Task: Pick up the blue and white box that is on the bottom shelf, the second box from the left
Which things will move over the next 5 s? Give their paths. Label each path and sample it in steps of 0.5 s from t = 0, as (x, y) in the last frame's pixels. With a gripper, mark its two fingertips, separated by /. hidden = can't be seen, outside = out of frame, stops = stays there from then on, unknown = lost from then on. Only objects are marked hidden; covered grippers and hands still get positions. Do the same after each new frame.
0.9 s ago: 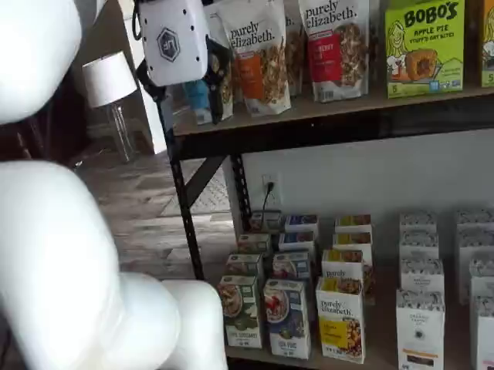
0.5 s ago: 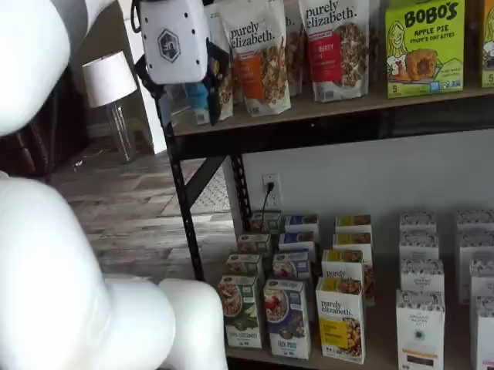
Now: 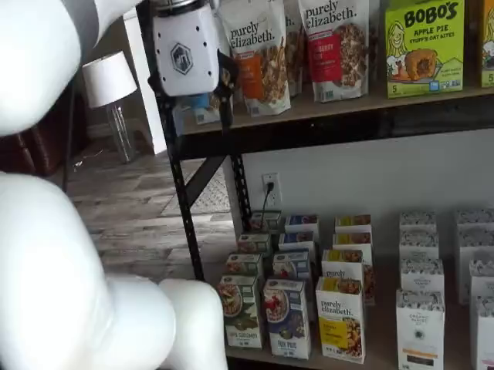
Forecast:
gripper: (180, 128)/(224, 125) (194, 144)/(236, 141) (203, 169)/(243, 167) (211, 197)/(248, 196) (218, 220)/(253, 221) (223, 238)/(256, 238) (227, 249)/(258, 250) (231, 261)/(261, 261) (239, 265)/(269, 265) (247, 268)/(275, 268) (255, 277)/(283, 276)

